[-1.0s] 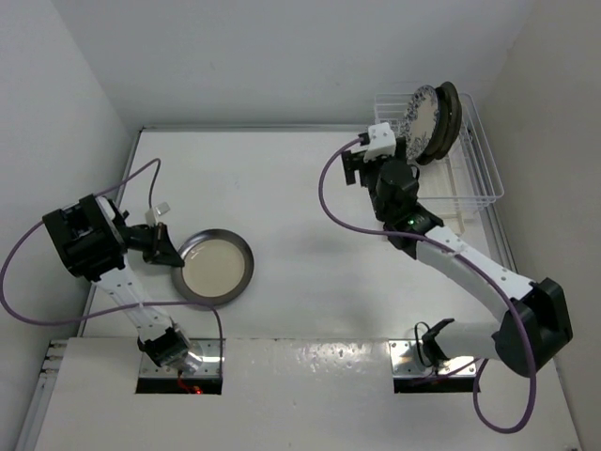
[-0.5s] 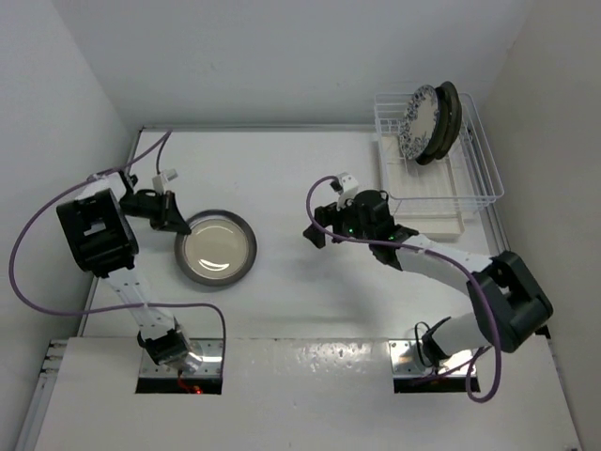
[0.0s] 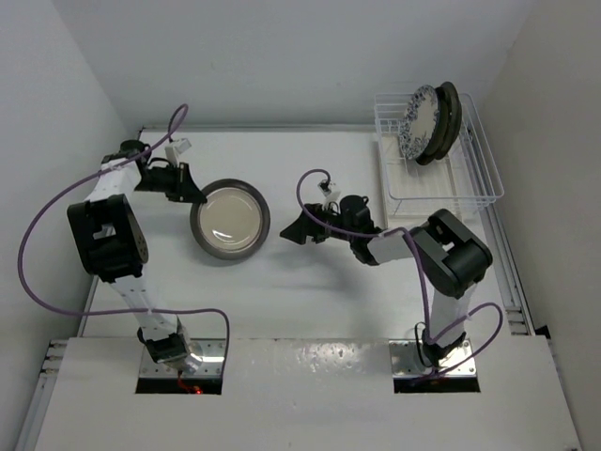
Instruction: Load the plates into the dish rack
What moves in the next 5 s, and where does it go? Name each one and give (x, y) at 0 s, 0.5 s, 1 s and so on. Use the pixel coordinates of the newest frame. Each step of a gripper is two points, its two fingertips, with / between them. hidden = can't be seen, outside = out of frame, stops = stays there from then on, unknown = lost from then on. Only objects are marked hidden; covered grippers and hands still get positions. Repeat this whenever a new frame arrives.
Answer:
cream plate with gray rim: (230, 219) (248, 207) (251, 207) (265, 205) (307, 163) (363, 105) (402, 88) (409, 107) (408, 117) stops
robot's left gripper: (207, 199)/(207, 199) (224, 185)/(225, 186) (227, 186)/(228, 186) (216, 177)/(231, 179) (179, 163)/(204, 165) (179, 172)/(204, 173) (179, 175)/(204, 176) stops
robot's right gripper: (283, 233)/(298, 229) (277, 207)/(288, 207) (279, 202)/(279, 202) (293, 199)/(293, 199) (334, 167)/(334, 167) (392, 89)/(392, 88) (427, 88)/(428, 88) (431, 98)/(432, 98) (428, 113)/(429, 113) (419, 115)/(435, 117) (414, 94)/(441, 96)

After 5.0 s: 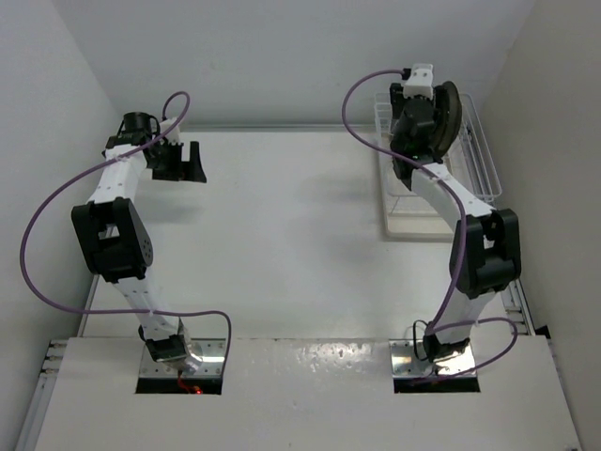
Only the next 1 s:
robot's left gripper: (179, 178)/(204, 179) (176, 174)/(202, 177) (170, 193)/(198, 198)
robot's right gripper: (414, 94)/(441, 96) (422, 111)/(464, 112) (425, 244)/(457, 261)

